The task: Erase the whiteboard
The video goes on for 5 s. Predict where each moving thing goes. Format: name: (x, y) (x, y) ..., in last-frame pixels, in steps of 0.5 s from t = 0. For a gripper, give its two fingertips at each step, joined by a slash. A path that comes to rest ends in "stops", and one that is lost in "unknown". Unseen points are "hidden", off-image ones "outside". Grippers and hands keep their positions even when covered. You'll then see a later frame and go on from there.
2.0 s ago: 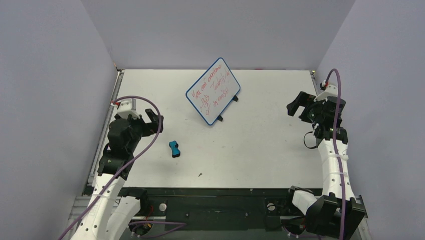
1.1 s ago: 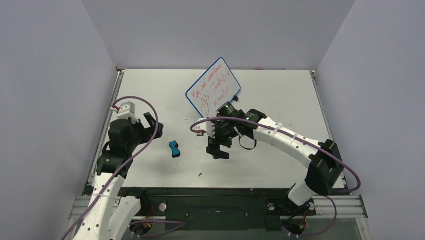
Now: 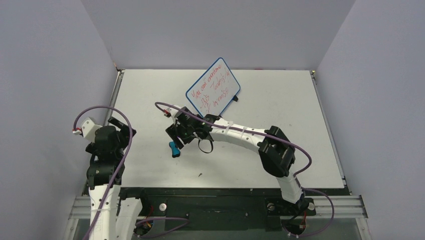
blue-framed whiteboard: (214, 91) (214, 91) (214, 91) (214, 91) (214, 91) (214, 91) (214, 91) (214, 91) (214, 87) (214, 81) (213, 76)
blue eraser: (175, 149) (175, 149) hidden (197, 142) (244, 122) (252, 116) (253, 116) (253, 117) (254, 117) stops
robot's left gripper: (112, 145)/(127, 127) (110, 149)/(126, 131) (110, 149)/(127, 132) (129, 142)/(146, 130) (170, 138)/(183, 132) (176, 130)/(187, 124) (189, 106)/(195, 104) (195, 103)/(197, 102) (199, 97)/(200, 97) (198, 87)/(198, 87) (198, 84)/(199, 84)
robot's right gripper: (177, 144)/(186, 135) (171, 151)/(179, 144) (175, 150)/(177, 148) (199, 143)/(201, 140) (248, 122)/(250, 120) (252, 118)/(254, 116) (252, 118)/(254, 116) (253, 119)/(255, 116) (254, 119)/(256, 117) stops

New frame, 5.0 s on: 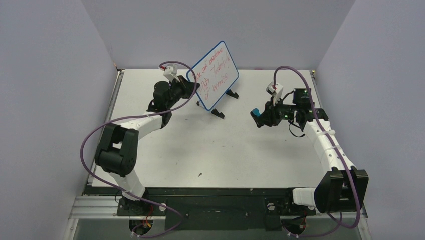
blue-framed whiteboard: (213, 76) (231, 105) (240, 129) (235, 134) stops
blue eraser: (257, 117) (260, 119) (256, 126) (243, 138) (233, 139) (224, 135) (218, 135) (218, 135) hidden (218, 134) hidden
robot's left gripper: (198, 84)/(199, 84) (209, 96)/(210, 96) (218, 138)/(219, 138) (216, 139)/(217, 139) stops
robot's right gripper: (257, 119)/(259, 117) (260, 117)/(263, 115) (255, 129)/(256, 126) (241, 143)/(242, 139) (231, 141)/(232, 138) (220, 137)/(221, 134) (218, 137)/(220, 134) (220, 131)/(222, 127) (218, 135)/(220, 132) (215, 139)/(217, 136) (219, 140)/(220, 136)

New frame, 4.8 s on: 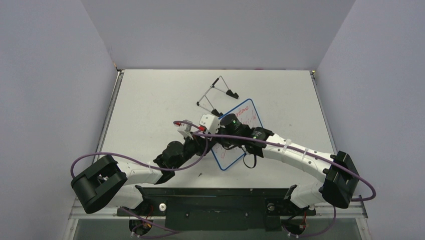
robot's right gripper: (217, 137)/(218, 133) (220, 139)/(221, 135) (223, 138)/(224, 135) (219, 137)/(220, 133) (222, 140)/(223, 137) (221, 138)/(222, 134) (219, 140)/(219, 136) (225, 129)/(226, 126) (222, 139)/(222, 135) (225, 136)/(226, 132) (223, 139)/(223, 135)

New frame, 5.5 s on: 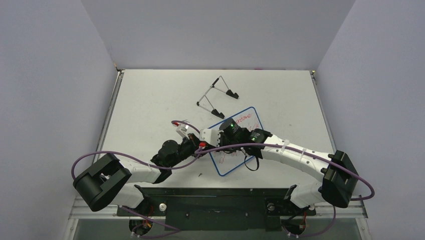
robot's right gripper: (223, 144)/(224, 140) (224, 142)/(225, 138) (225, 141)/(226, 137) (230, 137)/(231, 133) (226, 139)/(226, 135) (225, 141)/(226, 137) (227, 140)/(228, 136) (229, 137)/(230, 133) (229, 135)/(230, 131) (224, 142)/(225, 138) (227, 139)/(228, 135)

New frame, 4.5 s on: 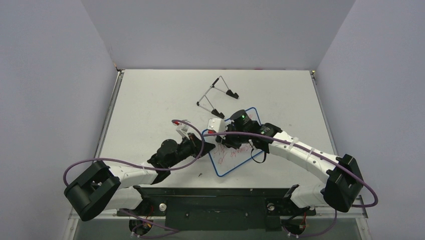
blue eraser: (222, 141) (224, 139) (227, 137) (230, 134) (233, 132) (232, 132) (231, 131) (233, 131) (236, 130) (235, 132) (234, 134)
robot's right gripper: (224, 142)/(225, 138) (227, 138)/(229, 135) (232, 133)/(233, 129) (231, 135)/(232, 132) (238, 127)/(239, 123) (227, 137)/(228, 133) (234, 129)/(236, 126) (235, 132)/(237, 129) (237, 131)/(239, 128) (236, 133)/(238, 130) (233, 137)/(235, 134)

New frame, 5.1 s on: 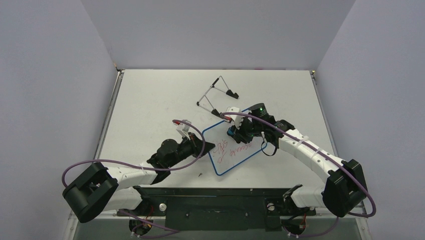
blue eraser: (234, 135) (232, 135) (231, 136) (233, 134) (239, 127) (240, 125) (230, 131) (234, 129) (237, 127) (238, 127) (241, 125)
robot's right gripper: (234, 137)/(235, 134) (235, 136)/(236, 133) (233, 135)/(235, 132) (232, 138)/(233, 135) (232, 137)/(233, 133) (241, 125)/(243, 122) (231, 132)/(233, 129) (233, 132)/(235, 129) (235, 131)/(237, 128) (238, 129)/(240, 126) (241, 127)/(243, 124)

